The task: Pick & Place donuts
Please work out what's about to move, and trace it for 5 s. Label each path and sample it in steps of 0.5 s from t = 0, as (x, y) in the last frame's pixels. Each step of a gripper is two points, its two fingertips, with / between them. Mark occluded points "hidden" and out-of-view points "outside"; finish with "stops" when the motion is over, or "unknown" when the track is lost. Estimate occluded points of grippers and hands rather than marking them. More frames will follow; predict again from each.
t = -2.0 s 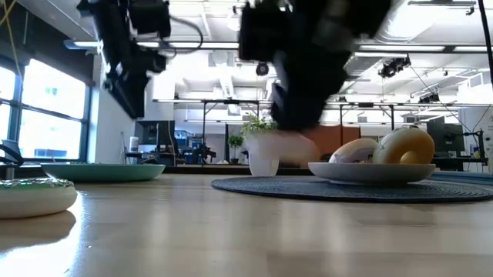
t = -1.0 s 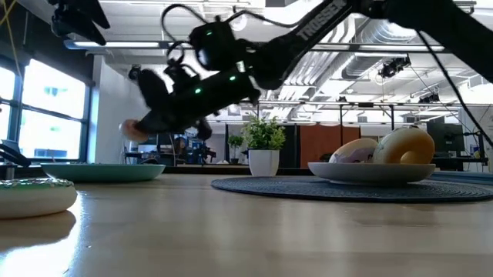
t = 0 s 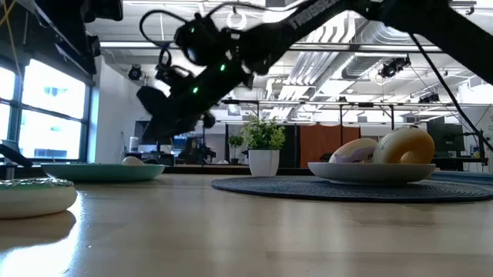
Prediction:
pale cream donut: hidden hidden hidden hidden hidden (56, 122) (69, 131) hidden hidden hidden hidden
robot's left gripper: (94, 71)/(88, 54) (31, 106)/(11, 93) outside outside outside (64, 110)/(64, 110) (76, 129)/(76, 129) (80, 133)/(82, 133) (96, 124)/(99, 123) (121, 94)/(123, 92) (120, 94)/(122, 92)
robot's right gripper: (144, 138)/(153, 138) (145, 114)/(149, 124) (125, 106)/(128, 116) (127, 111)/(132, 118) (128, 112)/(133, 119) (113, 109)/(119, 118) (102, 148)/(111, 155) (103, 150)/(112, 158) (85, 126)/(95, 135) (56, 101)/(72, 114) (50, 124)/(69, 135)

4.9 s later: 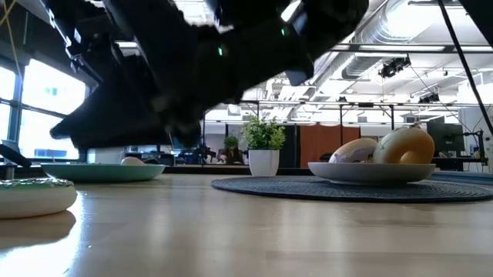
green frosted donut with sprinkles: (29, 198) (31, 198) (45, 167) (131, 140) (150, 152) (149, 163) stops
robot's left gripper: (120, 94)/(122, 92) (119, 95)/(120, 93) (117, 95)/(119, 94) (122, 93)/(124, 92) (122, 93)/(124, 93) (121, 91)/(123, 89) (98, 34)/(98, 28) (111, 42)/(106, 35) (120, 52)/(114, 46) (116, 42)/(108, 35) (112, 39)/(103, 32)
robot's right gripper: (51, 125)/(70, 136) (45, 184)/(66, 191) (58, 166)/(60, 167) (142, 123)/(142, 123) (154, 133)/(158, 135) (147, 92)/(153, 100) (269, 5)/(271, 11) outside/(347, 7) (382, 9)/(375, 20) (389, 22)/(381, 31) (395, 10)/(388, 18)

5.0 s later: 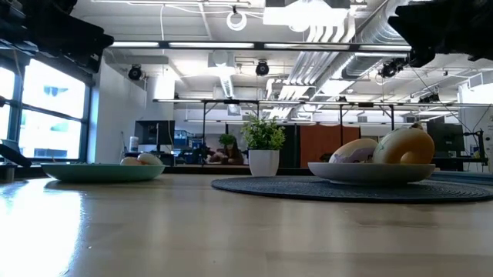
robot's left gripper: (112, 39)/(103, 32) (116, 42)/(107, 34) (116, 68)/(107, 61) (116, 75)/(108, 67) stops
robot's right gripper: (395, 10)/(388, 18) (392, 38)/(386, 46) stops

